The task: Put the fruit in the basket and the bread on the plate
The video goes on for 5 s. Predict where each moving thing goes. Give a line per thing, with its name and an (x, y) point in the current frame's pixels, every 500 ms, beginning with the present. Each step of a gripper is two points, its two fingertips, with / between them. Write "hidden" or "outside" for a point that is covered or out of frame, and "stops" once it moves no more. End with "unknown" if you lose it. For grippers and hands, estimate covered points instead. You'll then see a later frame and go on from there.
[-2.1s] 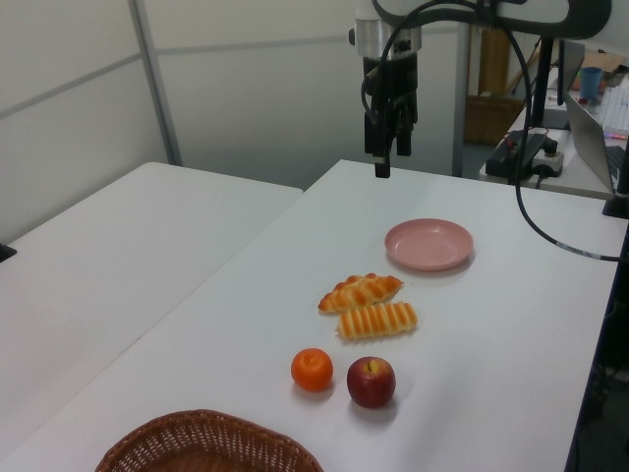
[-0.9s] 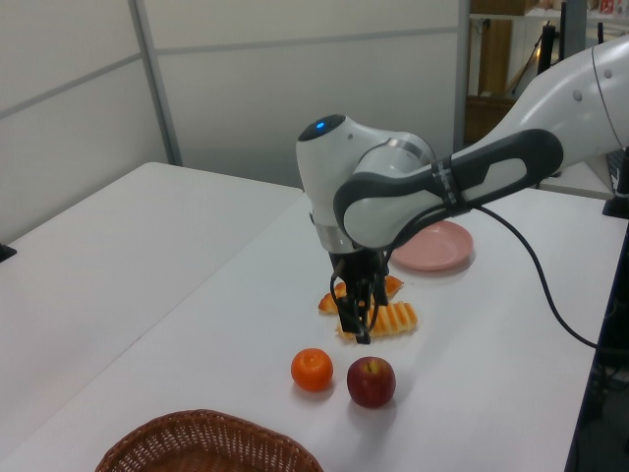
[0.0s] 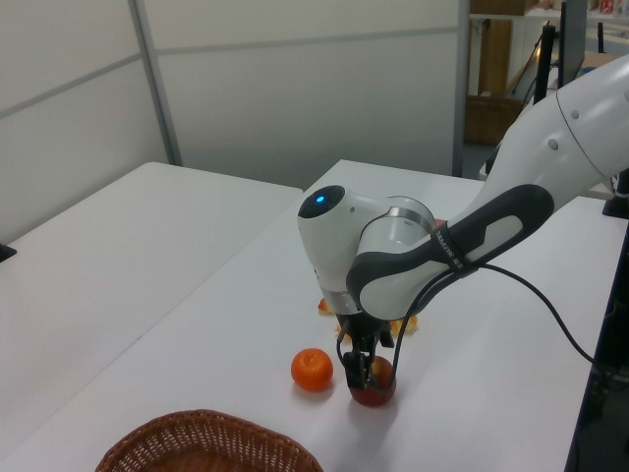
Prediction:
red apple: (372, 382) (372, 382) (375, 378) (374, 376) (353, 362) (318, 338) (296, 419) (276, 469) hidden hidden (197, 467)
gripper: (387, 348)/(372, 388) (385, 349)/(371, 390) (379, 343)/(363, 385) (385, 355)/(372, 397) (379, 348)/(365, 386) (331, 317)/(313, 358) (311, 393)/(292, 441) (291, 443)/outside (290, 385)/(261, 436) (332, 291)/(310, 328) (351, 272)/(353, 305)

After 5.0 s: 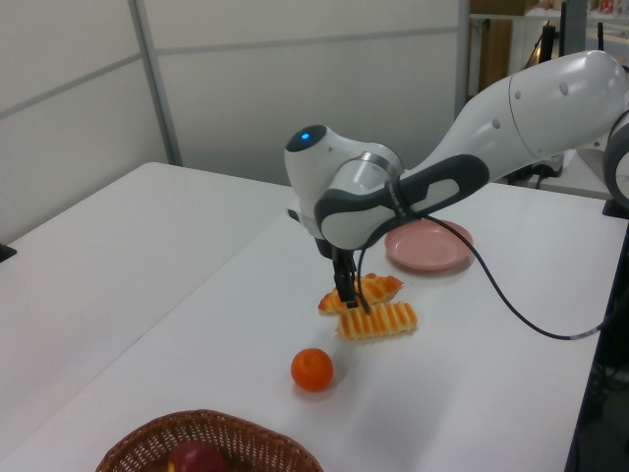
ridged bread roll: (377, 321) (377, 321) (377, 321) (371, 316) (352, 265) (405, 222) (432, 234) (423, 242) stops
gripper: (351, 272)/(353, 305) (363, 283)/(370, 317) (371, 295)/(381, 330) (368, 309)/(371, 337) (350, 267)/(345, 278) (406, 223)/(396, 230) (436, 230)/(421, 238) (439, 216)/(413, 232) (406, 222)/(390, 243) (348, 277)/(337, 307) (327, 340)/(310, 377)

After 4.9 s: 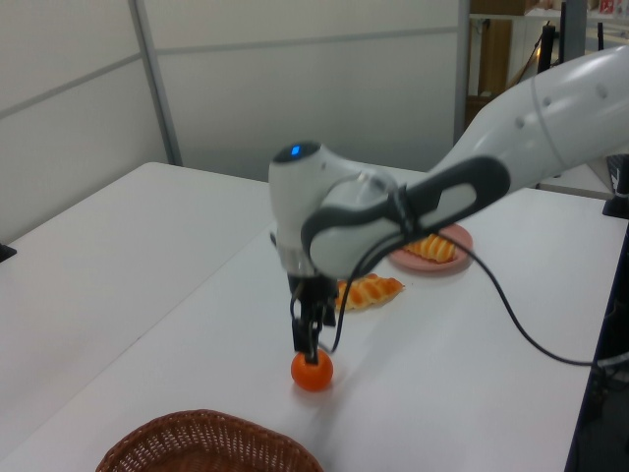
orange: (313, 370) (309, 374) (316, 363) (314, 365) (295, 344) (266, 407) (253, 470) (268, 470) stops
gripper: (329, 328)/(312, 362) (322, 344)/(305, 381) (329, 348)/(314, 385) (327, 352)/(313, 387) (306, 336)/(293, 368) (281, 390)/(267, 432) (271, 435)/outside (280, 341)/(251, 381) (339, 263)/(333, 295) (369, 236)/(378, 265) (370, 260)/(381, 289)

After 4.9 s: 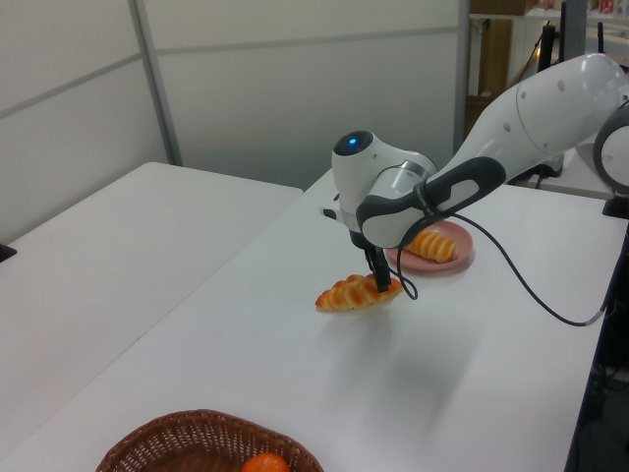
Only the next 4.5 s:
pointed braided bread: (360, 293) (360, 293) (345, 268) (347, 232) (400, 235) (421, 240) (423, 246) stops
gripper: (371, 260)/(383, 289) (365, 278)/(375, 309) (358, 283)/(358, 301) (359, 237)/(352, 244) (410, 239)/(403, 246) (433, 239)/(421, 249) (443, 220)/(420, 241) (440, 205)/(419, 228) (412, 218)/(400, 243) (403, 220)/(391, 248)

